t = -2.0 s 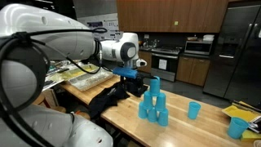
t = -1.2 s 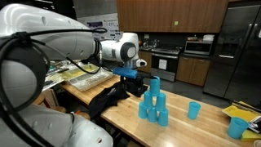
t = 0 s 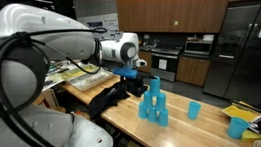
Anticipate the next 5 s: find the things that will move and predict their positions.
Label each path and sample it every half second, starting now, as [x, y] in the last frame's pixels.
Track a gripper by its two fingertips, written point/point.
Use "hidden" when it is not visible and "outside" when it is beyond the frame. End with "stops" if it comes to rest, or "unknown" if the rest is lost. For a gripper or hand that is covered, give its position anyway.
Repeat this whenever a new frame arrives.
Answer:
gripper: [138, 93]/[126, 89] [138, 93]/[126, 89] [138, 85]/[127, 83] [139, 71]/[127, 71] [146, 68]/[132, 69] [152, 69]/[139, 69] [156, 69]/[142, 69] [156, 71]/[143, 71] [161, 78]/[147, 76] [161, 81]/[148, 79] [157, 80]/[144, 77]

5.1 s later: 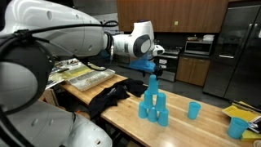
gripper: [157, 80]/[145, 77] [162, 78]/[152, 76] [159, 77]/[154, 76] [159, 77]/[151, 75] [159, 77]/[151, 75] [161, 75]/[148, 73] [159, 75]/[145, 73] [159, 75]/[146, 73] [161, 76]/[147, 74] [161, 76]/[147, 75] [162, 77]/[148, 76]

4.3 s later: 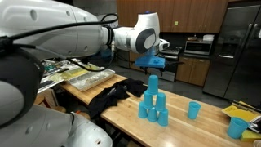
blue plastic cup: [153, 85] [153, 85] [153, 85] [153, 85] [153, 85] [154, 85] [155, 84] [156, 83] [162, 84] [168, 88] [175, 97]
gripper: [161, 76]/[147, 75] [161, 77]/[148, 76] [162, 78]/[148, 77] [162, 78]/[148, 77] [161, 78]/[148, 78] [159, 79]/[150, 78] [159, 79]/[150, 78] [162, 77]/[153, 76] [167, 77]/[158, 76] [175, 82]/[165, 81] [182, 92]/[171, 89]

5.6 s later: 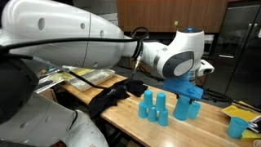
blue plastic cup: [182, 108] [186, 114] [190, 119] [190, 122] [190, 122] [191, 123] [193, 128] [196, 130] stops
gripper: [191, 103]/[179, 99] [196, 109]/[183, 105] [199, 116]/[187, 112] [199, 116]/[187, 112] [199, 116]/[186, 112] [199, 117]/[186, 112] [201, 122]/[189, 116] [205, 125]/[192, 120] stops

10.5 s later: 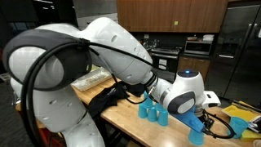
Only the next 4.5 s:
blue plastic cup: [197, 132] [199, 135] [201, 138] [203, 141] [202, 143] stops
gripper: [203, 128]/[192, 121] [204, 135]/[194, 127] [199, 140]/[189, 131] [211, 138]/[199, 130] [210, 141]/[198, 133] [207, 144]/[195, 136] stops

